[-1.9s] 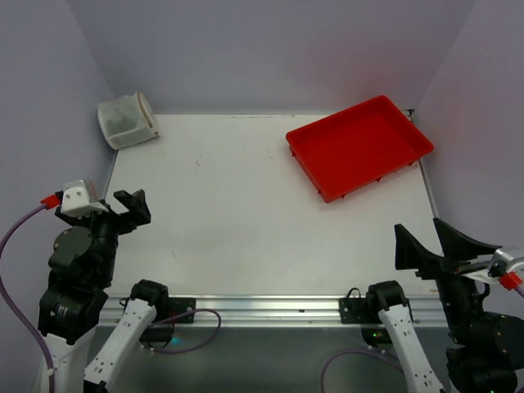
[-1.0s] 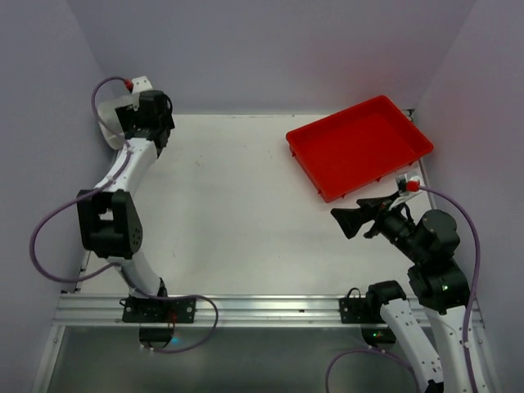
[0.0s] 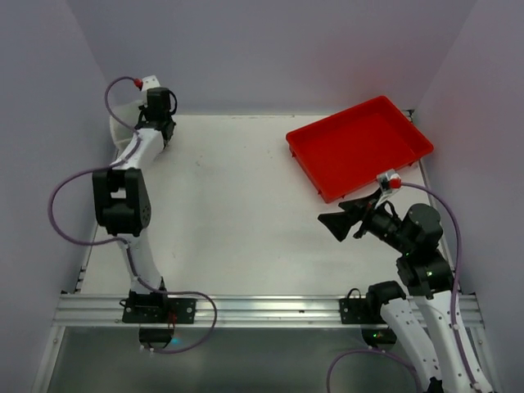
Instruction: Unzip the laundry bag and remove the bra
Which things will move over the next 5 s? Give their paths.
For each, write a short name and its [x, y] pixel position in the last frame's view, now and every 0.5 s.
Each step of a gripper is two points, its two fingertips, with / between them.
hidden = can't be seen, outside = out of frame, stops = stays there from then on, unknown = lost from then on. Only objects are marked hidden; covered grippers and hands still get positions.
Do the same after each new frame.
white mesh laundry bag: [137, 125] [245, 185] [248, 190] [246, 192] [245, 192] [250, 195] [254, 188] [257, 188] [255, 190] [255, 201] [250, 202]
robot's left gripper: [159, 120]/[159, 120] [231, 179]/[231, 179] [237, 188]/[237, 188] [237, 189]/[237, 189] [236, 190]/[236, 190] [229, 195]/[229, 195] [216, 175]/[237, 166] [233, 194]/[238, 191] [232, 193]/[232, 193] [222, 166]/[242, 160] [216, 194]/[234, 187]
robot's right gripper: [319, 216]/[338, 204] [281, 216]/[297, 207] [250, 232]/[263, 227] [243, 216]/[252, 213] [247, 211]/[247, 211] [270, 211]/[270, 211] [242, 209]/[242, 209] [237, 208]/[237, 208] [280, 208]/[280, 208] [236, 215]/[236, 215] [225, 210]/[225, 210]

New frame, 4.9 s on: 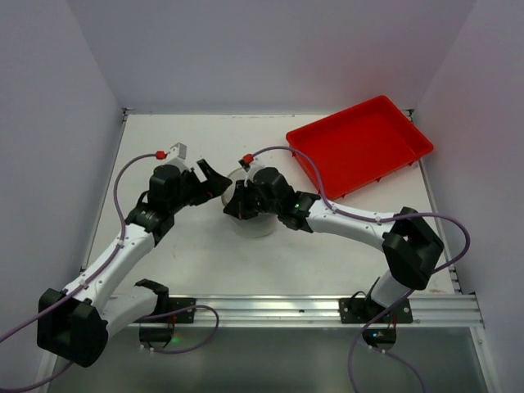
white mesh laundry bag: [250, 202] [250, 201] [246, 198] [241, 195] [238, 198] [242, 200] [241, 205] [239, 207] [237, 209] stops
robot's left gripper: [211, 189]/[230, 181] [227, 200]/[227, 200] [224, 186]/[229, 186] [203, 181]/[226, 174] [217, 195]/[218, 194] [227, 193]/[227, 193] [188, 198]/[214, 195] [195, 193]/[215, 190] [207, 217]/[213, 215] [213, 223]/[214, 223] [213, 222]/[214, 222]
robot's right gripper: [225, 210]/[225, 210] [254, 221]/[254, 221] [277, 205]/[277, 205] [237, 209]/[237, 209] [225, 213]/[225, 213] [278, 194]/[278, 194] [264, 216]/[283, 208] [274, 211]/[297, 202] [268, 210]/[292, 200] [219, 206]/[242, 189] [221, 213]/[239, 192]

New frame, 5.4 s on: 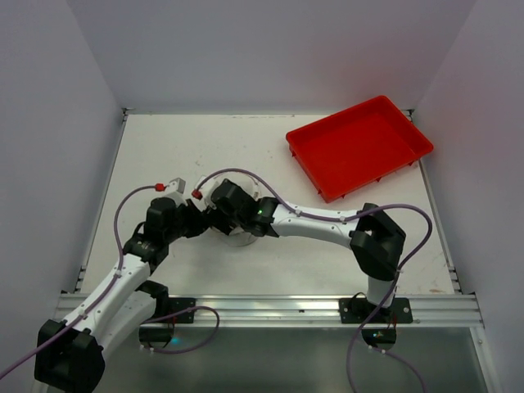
white mesh laundry bag: [234, 210] [239, 218] [245, 227] [248, 232] [250, 230] [251, 228] [248, 230] [243, 237] [247, 235] [252, 230] [253, 230]
black bra: [232, 218] [231, 220] [230, 221] [229, 222] [229, 221] [229, 220] [227, 222] [227, 215] [238, 178] [319, 118] [363, 121]
robot's left gripper: [212, 220]/[212, 220] [206, 218]/[206, 218] [201, 210]/[201, 210] [205, 211]/[205, 211] [206, 213]/[206, 213] [207, 214]/[207, 214] [208, 214]/[208, 214] [207, 216]/[207, 216] [206, 217]/[206, 217] stops
robot's right gripper: [219, 219]/[233, 199] [239, 196]/[239, 196] [279, 235]/[290, 232] [270, 232]/[293, 224] [227, 231]/[242, 227] [229, 219]/[245, 217] [225, 218]/[236, 217] [228, 210]/[228, 210] [240, 168]/[240, 168] [340, 78]/[340, 78] [383, 98]/[383, 98]

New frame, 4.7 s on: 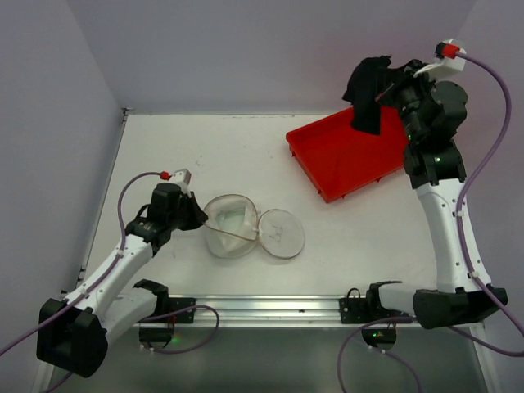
white mesh laundry bag: [252, 229] [253, 230] [253, 230] [253, 230] [253, 230] [255, 230] [254, 231] [242, 233] [240, 228] [249, 226] [255, 227]
black bra: [368, 93] [360, 140] [362, 144] stops
pale green bra: [231, 225] [231, 225] [231, 225] [231, 225] [231, 225] [232, 227] [229, 228] [229, 223] [229, 215] [241, 203] [247, 205]
robot's left gripper: [206, 217]/[206, 217] [207, 222]/[207, 222] [207, 221]/[207, 221] [208, 221]/[208, 221] [207, 218]/[207, 218] [206, 218]/[206, 218] [207, 226]/[207, 226] [207, 226]/[207, 226] [218, 223]/[218, 223] [231, 238]/[231, 238] [230, 235]/[230, 235]
robot's right gripper: [377, 68]/[377, 68] [374, 119]/[374, 119] [376, 122]/[384, 133] [334, 111]/[355, 123] [225, 209]/[242, 200] [223, 225]/[244, 215] [226, 229]/[236, 223] [233, 224]/[233, 224] [225, 214]/[226, 214] [235, 195]/[235, 195] [253, 191]/[253, 191]

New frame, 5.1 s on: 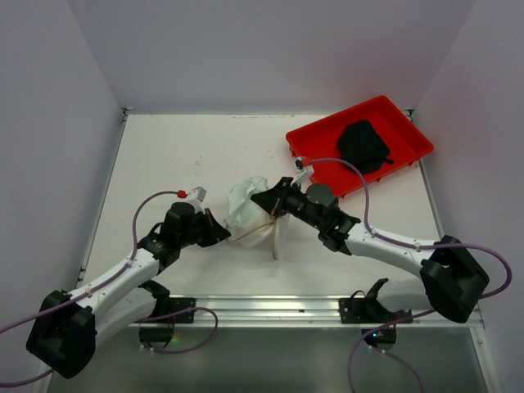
white mesh laundry bag: [255, 228] [261, 239] [269, 250] [267, 251] [266, 250] [263, 249] [261, 248] [261, 247] [261, 246] [266, 236] [270, 228]
pale green bra: [247, 205] [247, 222] [246, 236] [247, 192] [335, 125] [333, 146] [335, 161] stops
robot's left gripper: [229, 233]/[229, 233] [228, 224]/[228, 224] [228, 223]/[228, 223] [221, 225]/[221, 225] [219, 227]/[219, 227] [217, 223]/[217, 223] [217, 221]/[217, 221] [218, 223]/[218, 223] [218, 220]/[218, 220] [217, 220]/[217, 220] [226, 232]/[226, 232]
robot's right gripper: [252, 196]/[252, 196] [246, 237]/[256, 233] [240, 233]/[246, 230] [252, 185]/[252, 185] [335, 112]/[335, 112] [335, 133]/[335, 133] [335, 148]/[347, 154] [311, 162]/[332, 168] [274, 257]/[294, 258] [282, 218]/[302, 225] [301, 215]/[321, 220]

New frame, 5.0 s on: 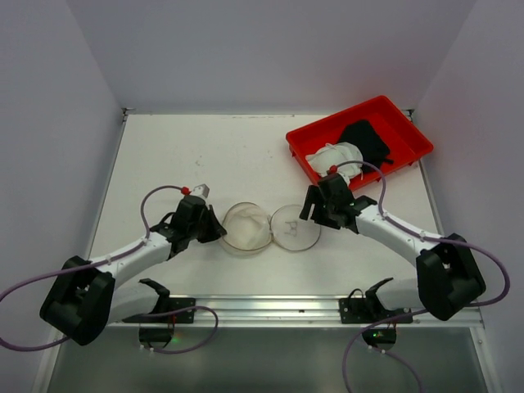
white mesh laundry bag: [270, 228] [269, 225] [268, 222] [262, 223] [252, 229] [255, 232] [253, 231] [245, 230] [238, 230] [238, 232] [249, 237]
robot's left gripper: [226, 232]/[226, 232] [222, 228]/[222, 228] [222, 236]/[222, 236] [234, 234]/[234, 234] [239, 237]/[239, 237] [237, 238]/[237, 238] [221, 238]/[233, 235] [202, 231]/[226, 225] [198, 226]/[207, 224] [203, 228]/[204, 228] [221, 233]/[221, 233]
robot's right gripper: [301, 215]/[321, 220] [303, 226]/[318, 231] [313, 227]/[313, 227] [290, 206]/[290, 206] [245, 221]/[245, 221] [239, 240]/[244, 239] [233, 241]/[245, 238] [228, 224]/[247, 219] [228, 222]/[247, 218] [224, 226]/[240, 221] [220, 239]/[234, 237]

